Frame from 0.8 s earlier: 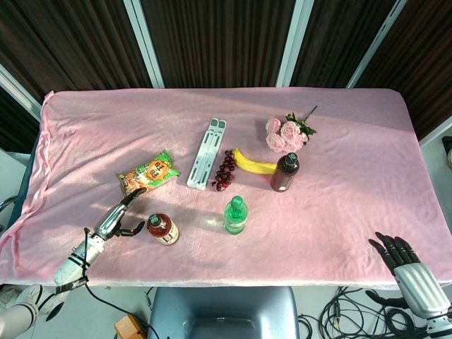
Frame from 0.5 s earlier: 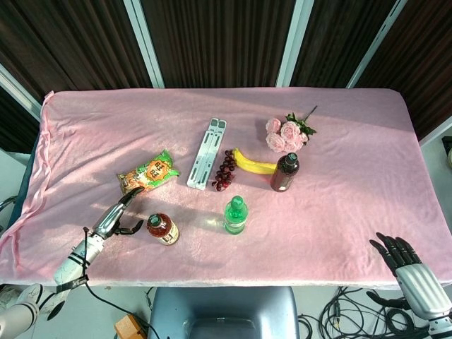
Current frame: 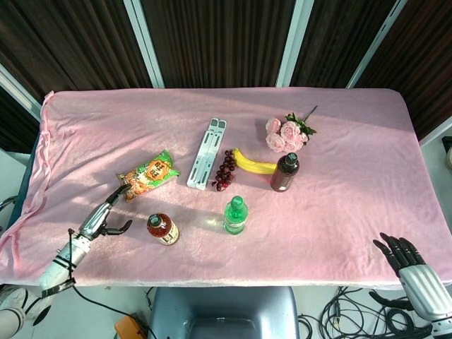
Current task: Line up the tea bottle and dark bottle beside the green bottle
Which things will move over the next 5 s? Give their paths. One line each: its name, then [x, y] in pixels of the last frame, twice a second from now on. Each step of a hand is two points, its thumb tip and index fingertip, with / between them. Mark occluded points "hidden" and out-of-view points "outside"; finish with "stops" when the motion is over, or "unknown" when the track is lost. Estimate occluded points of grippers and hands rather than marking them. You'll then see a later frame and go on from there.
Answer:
amber tea bottle with cream label: [163, 229] [163, 229] [163, 229] [167, 229] [173, 224] [198, 214] [208, 213] [208, 216] [207, 218] [205, 219] [203, 220]
left robot hand: [132, 220]/[131, 186] [129, 251]/[129, 209] [153, 248]/[151, 206] [169, 245]/[170, 212] [177, 236]/[175, 209] [203, 227]/[199, 198] [213, 224]/[209, 196] [212, 227]/[208, 199] [211, 230]/[208, 201] [210, 230]/[208, 203] [206, 236]/[206, 199]

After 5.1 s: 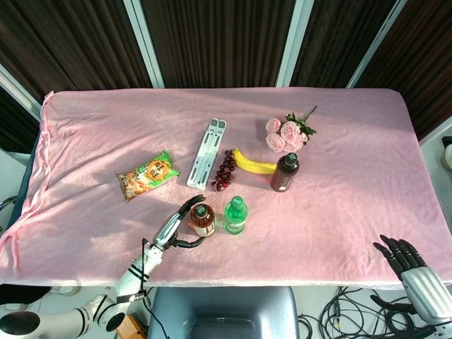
dark bottle with black cap: [285, 172] [285, 172] [285, 172] [285, 172] [285, 173] [282, 183] [276, 207] [270, 219] [268, 219] stops
left robot hand: [206, 237]/[206, 198] [126, 236]/[119, 196] [63, 245]/[52, 207] [63, 245]/[53, 207] [65, 246]/[56, 208] [64, 246]/[55, 208] [64, 245]/[55, 207] [65, 245]/[55, 207] [64, 246]/[55, 208] [64, 246]/[55, 208] [56, 251]/[45, 213]
right robot hand: [370, 297]/[373, 243] [365, 269]/[374, 218] [329, 202]/[342, 159] [295, 185]/[308, 149] [280, 177]/[290, 151] [276, 186]/[283, 166] [271, 212]/[274, 191] [265, 225]/[268, 202] [263, 226]/[265, 200] [266, 225]/[270, 196] [316, 248]/[317, 203]

